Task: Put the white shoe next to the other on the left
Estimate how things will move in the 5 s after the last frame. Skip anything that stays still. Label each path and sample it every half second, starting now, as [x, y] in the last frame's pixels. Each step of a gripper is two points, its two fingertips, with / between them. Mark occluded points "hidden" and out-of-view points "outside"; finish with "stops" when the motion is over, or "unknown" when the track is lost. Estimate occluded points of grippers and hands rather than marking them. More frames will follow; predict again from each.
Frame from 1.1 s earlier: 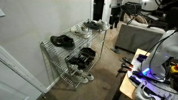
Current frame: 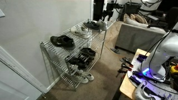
white sneaker: [101, 25] [101, 25] [101, 25] [101, 25] [101, 25] [101, 25] [101, 25] [101, 24] [101, 23] [100, 18] [95, 17]
robot gripper: [103, 21]/[108, 21] [101, 21]/[107, 20] [100, 20]/[105, 20] [98, 21]/[103, 20] [99, 23]/[104, 23] [100, 24]/[104, 24] [101, 24]/[102, 24] [101, 22]/[102, 22] [101, 20]/[102, 20] [100, 15]/[101, 14] [96, 14]/[97, 14]

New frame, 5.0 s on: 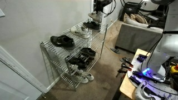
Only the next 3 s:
white sneaker: [95, 17] [91, 20] [91, 26] [92, 29] [91, 29] [91, 30] [91, 31]
robot gripper: [96, 14]/[97, 14] [92, 18]/[93, 18] [91, 24]/[92, 24] [90, 27]/[91, 27] [89, 28]/[91, 27] [89, 28]/[91, 27] [89, 28]/[93, 26]

